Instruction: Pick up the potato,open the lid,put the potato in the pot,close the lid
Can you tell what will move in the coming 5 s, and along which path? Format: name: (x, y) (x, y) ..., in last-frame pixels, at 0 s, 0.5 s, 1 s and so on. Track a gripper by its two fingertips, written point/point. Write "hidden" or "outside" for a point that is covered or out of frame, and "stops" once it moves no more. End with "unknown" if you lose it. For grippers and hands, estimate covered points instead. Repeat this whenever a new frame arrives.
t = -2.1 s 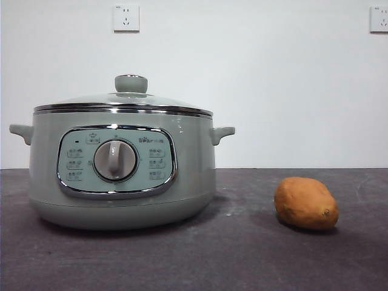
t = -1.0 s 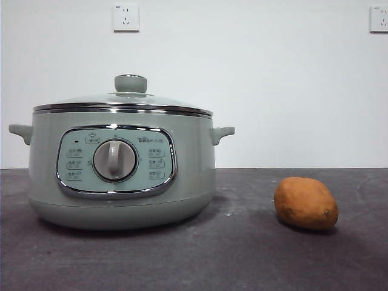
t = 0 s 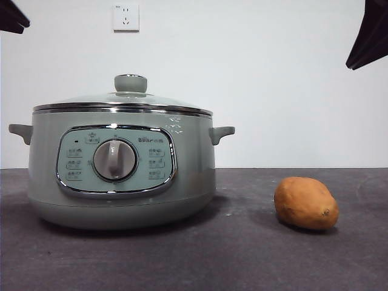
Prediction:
orange-brown potato: (306, 203) (306, 203) (306, 203) (312, 204) (324, 154) (331, 138) (332, 125) (277, 65) hidden hidden hidden
glass pot lid with knob: (123, 98) (123, 98) (123, 98) (123, 98) (123, 98) (123, 98) (115, 69) hidden hidden hidden hidden
left gripper: (22, 32)/(29, 25) (0, 39)/(9, 17) (0, 21)/(22, 1) (0, 24)/(21, 4) (82, 42)/(111, 24) (113, 85)/(145, 81) (107, 55)/(140, 54) outside outside outside outside
right gripper: (347, 65)/(353, 69) (298, 51)/(355, 82) (269, 163)/(335, 179) (278, 197)/(334, 198) (290, 154)/(349, 152) (295, 138)/(357, 137) (296, 125)/(359, 124) (247, 61)/(302, 66) (177, 79)/(223, 88) (123, 144)/(165, 152) (124, 139)/(170, 148)

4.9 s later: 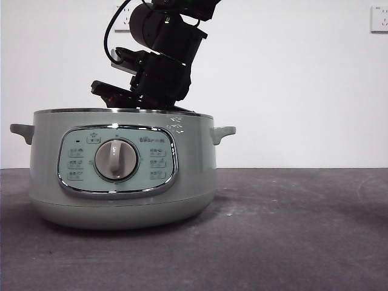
glass pot lid with knob: hidden hidden (92, 19) (126, 66) (124, 87) (123, 95) (122, 98) stops
left gripper: outside outside outside (119, 50)/(151, 50) (117, 75)/(149, 74) (117, 86)/(149, 85) (112, 94)/(150, 92) (107, 96)/(152, 93) outside outside outside
right gripper: (122, 156)/(166, 164) (132, 75)/(183, 87) outside outside outside outside outside outside outside (324, 10)/(328, 15) (337, 24)/(342, 29)

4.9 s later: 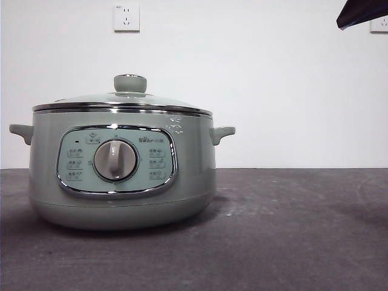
right gripper: (337, 24)/(341, 29) (338, 25)/(343, 31) (338, 25)/(343, 31) (338, 25)/(343, 31) (338, 25)/(343, 31) (338, 26)/(343, 32) (338, 26)/(343, 32) (356, 14)/(361, 20) outside outside outside

